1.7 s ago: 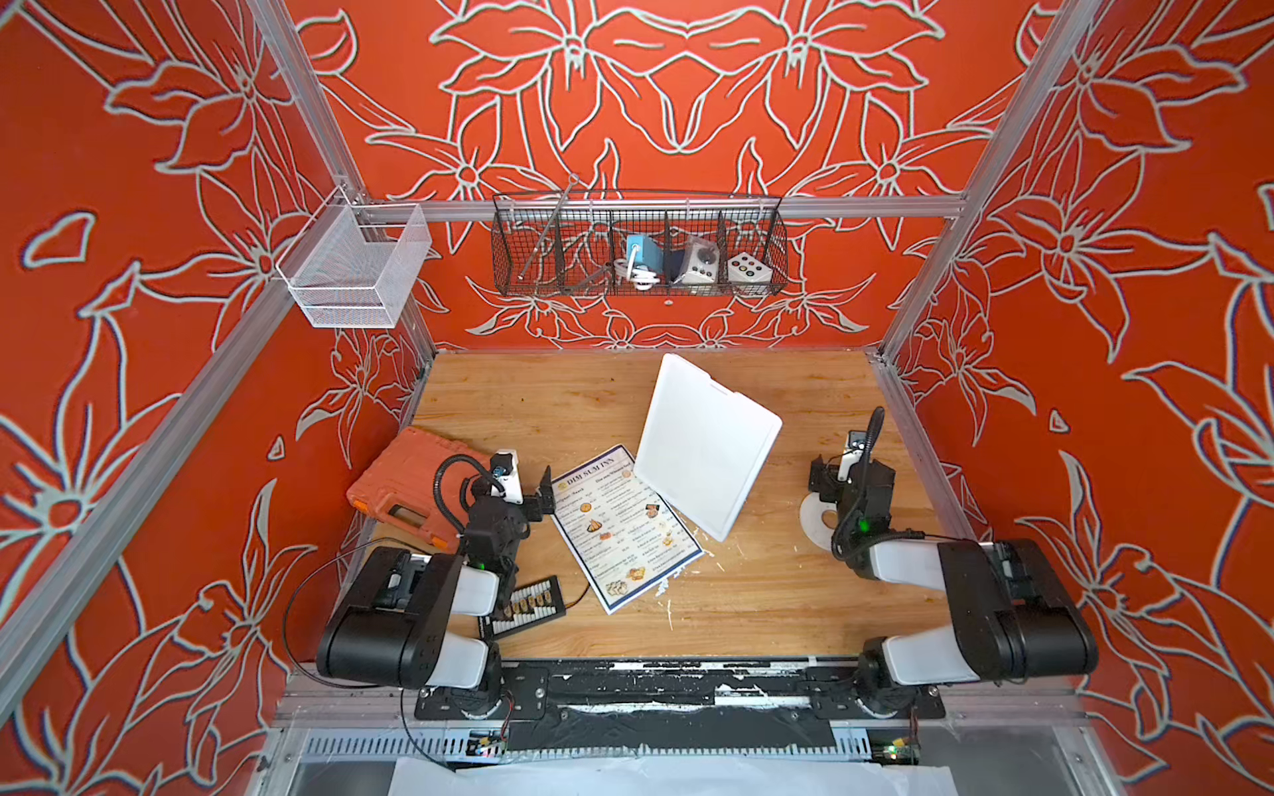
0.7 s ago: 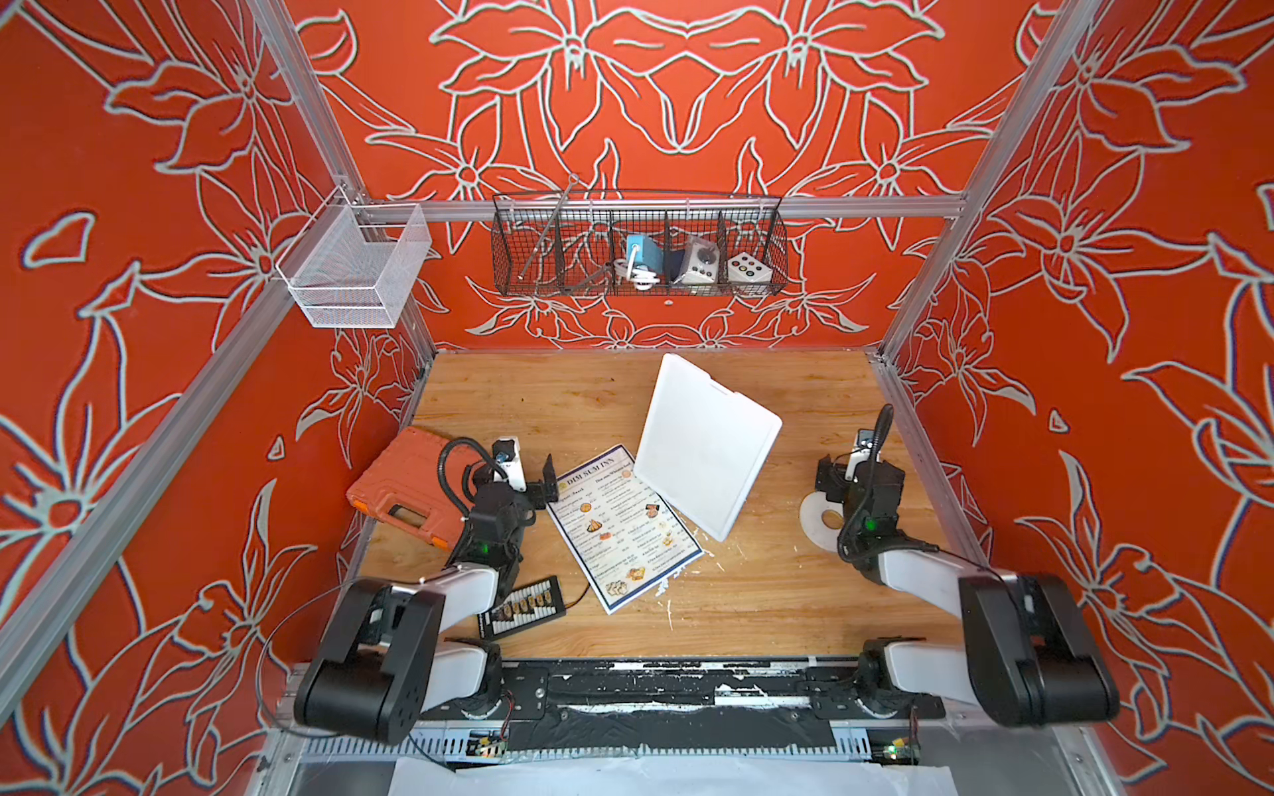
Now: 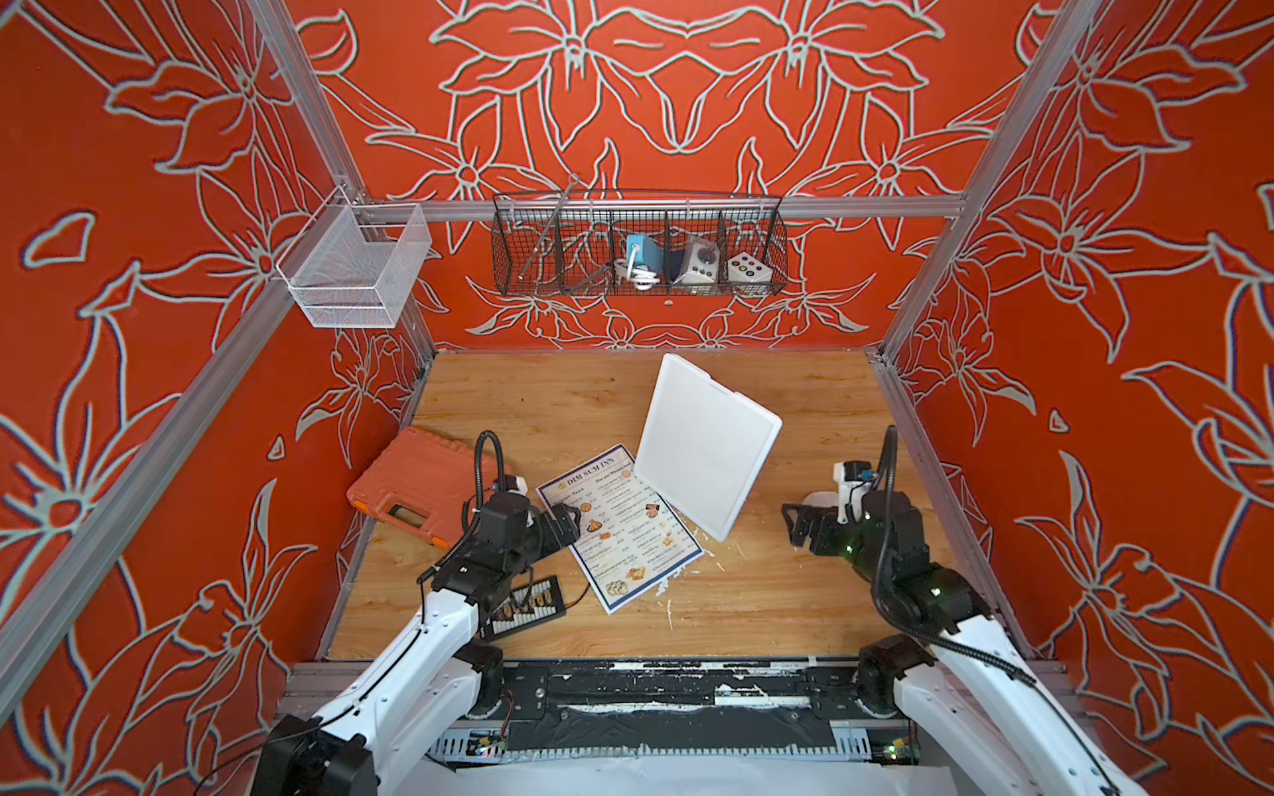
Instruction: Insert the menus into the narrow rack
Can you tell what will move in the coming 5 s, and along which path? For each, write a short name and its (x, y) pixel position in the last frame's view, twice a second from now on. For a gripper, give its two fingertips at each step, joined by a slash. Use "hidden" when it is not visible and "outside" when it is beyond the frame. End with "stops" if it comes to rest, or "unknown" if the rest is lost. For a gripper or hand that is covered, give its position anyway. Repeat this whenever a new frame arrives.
robot's left gripper: (538, 532)/(577, 512) (557, 546)/(592, 524) (567, 540)/(594, 520) (567, 551)/(594, 531) (574, 556)/(599, 537) (581, 559)/(602, 541) (584, 563)/(598, 547) (589, 548)/(599, 535) (593, 538)/(596, 533) (574, 492)/(575, 492) (546, 414)/(560, 413)
robot's right gripper: (784, 507)/(829, 511) (737, 511)/(777, 505) (751, 496)/(793, 493) (743, 531)/(779, 519) (683, 546)/(710, 526) (669, 563)/(696, 541) (667, 561)/(694, 540) (667, 561)/(694, 540) (667, 561)/(694, 540) (675, 546)/(704, 520) (702, 486)/(735, 457)

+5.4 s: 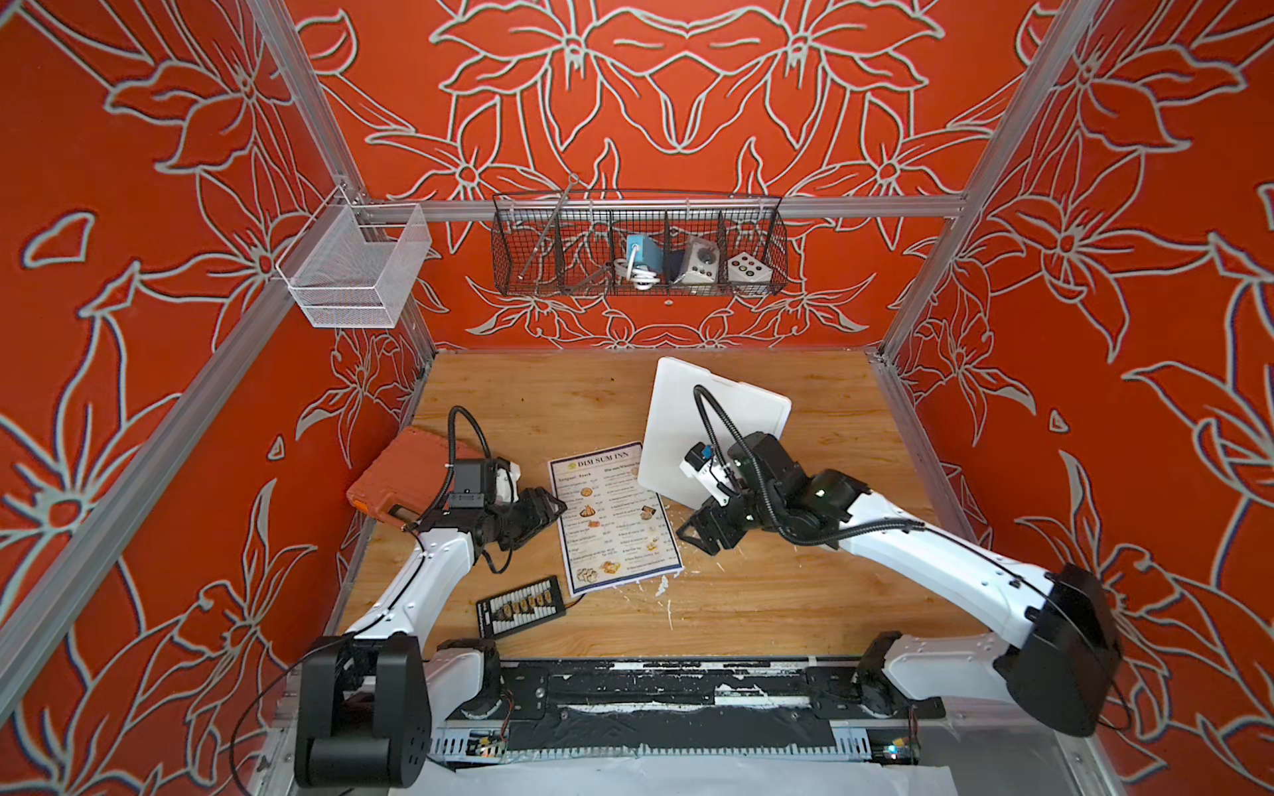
robot's left gripper: (544, 523)/(565, 507) (552, 540)/(571, 522) (574, 541)/(584, 526) (591, 529)/(595, 523) (590, 517)/(591, 516) (570, 527)/(571, 527) (569, 531)/(572, 527) (568, 529)/(568, 528) (551, 531)/(552, 530) (556, 533)/(562, 525) (562, 531)/(571, 522)
robot's right gripper: (678, 534)/(703, 509) (656, 547)/(677, 526) (652, 549)/(673, 529) (654, 555)/(675, 536) (658, 544)/(680, 526) (662, 536)/(685, 528) (639, 531)/(662, 524) (631, 537)/(653, 528) (647, 519)/(674, 507) (662, 503)/(691, 494) (645, 507)/(672, 505)

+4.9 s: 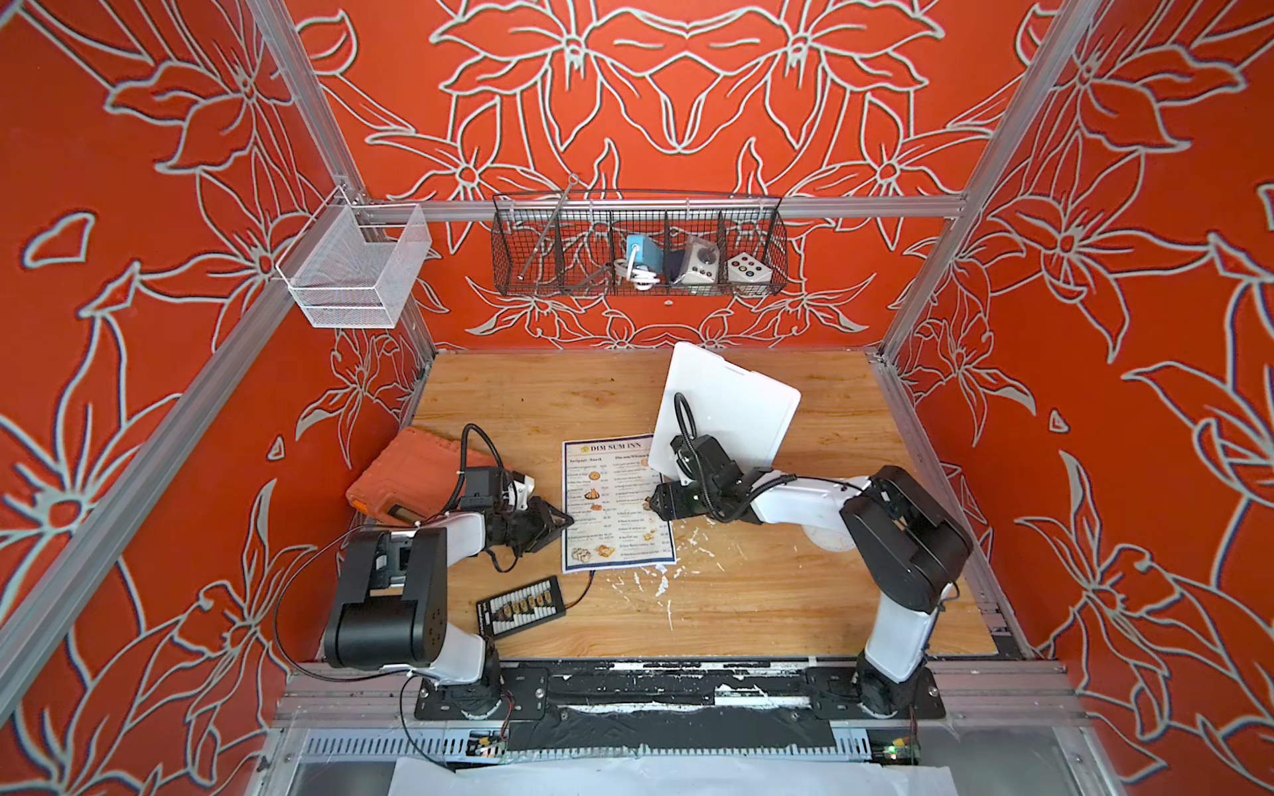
printed dim sum menu: (615, 503) (601, 503) (595, 503) (595, 503) (593, 500) (589, 496) (575, 486) (601, 440) (757, 338) (779, 317) (790, 322)
robot's left gripper: (563, 531)/(572, 522) (547, 524)/(562, 514) (551, 521)/(572, 514) (552, 520)/(572, 513) (551, 521)/(570, 513) (549, 521)/(568, 513) (508, 496)/(542, 480) (516, 397)/(561, 386) (622, 376)/(656, 380) (664, 331)/(695, 332) (695, 345)/(717, 341)
robot's right gripper: (650, 504)/(677, 500) (629, 511)/(653, 517) (628, 502)/(650, 512) (627, 507)/(649, 518) (613, 496)/(626, 505) (613, 500)/(613, 500) (586, 482)/(586, 482) (608, 417)/(608, 416) (763, 331)/(763, 331) (797, 297)/(798, 297) (821, 303)/(821, 303)

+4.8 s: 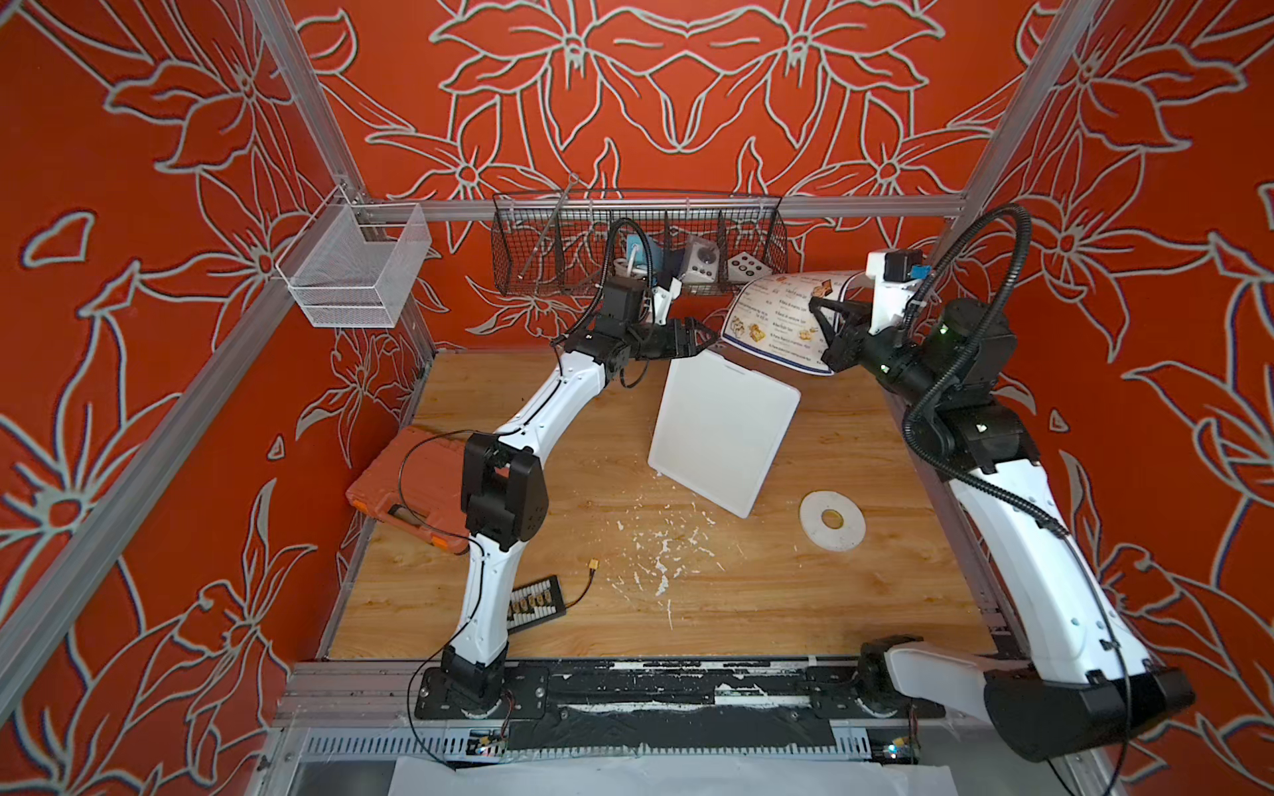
printed dim sum menu: (788, 320) (792, 324) (784, 327) (765, 326) (752, 316) (735, 307) (726, 308) (717, 305) (708, 316) (705, 291) (701, 292)
robot's left gripper: (691, 340)/(716, 336) (690, 358)/(709, 354) (685, 379)/(705, 377) (675, 371)/(699, 367) (638, 340)/(666, 335) (659, 312)/(674, 320) (668, 330)/(674, 334) (672, 330)/(672, 333) (672, 326)/(672, 326) stops
robot's right gripper: (812, 301)/(813, 300) (821, 308)/(821, 307) (806, 310)/(806, 310) (792, 307)/(793, 307) (779, 295)/(779, 295) (763, 283)/(763, 283) (755, 285)/(755, 284) (754, 279)/(755, 279) (745, 299)/(745, 299) (739, 324)/(739, 322) (735, 337)/(735, 332)

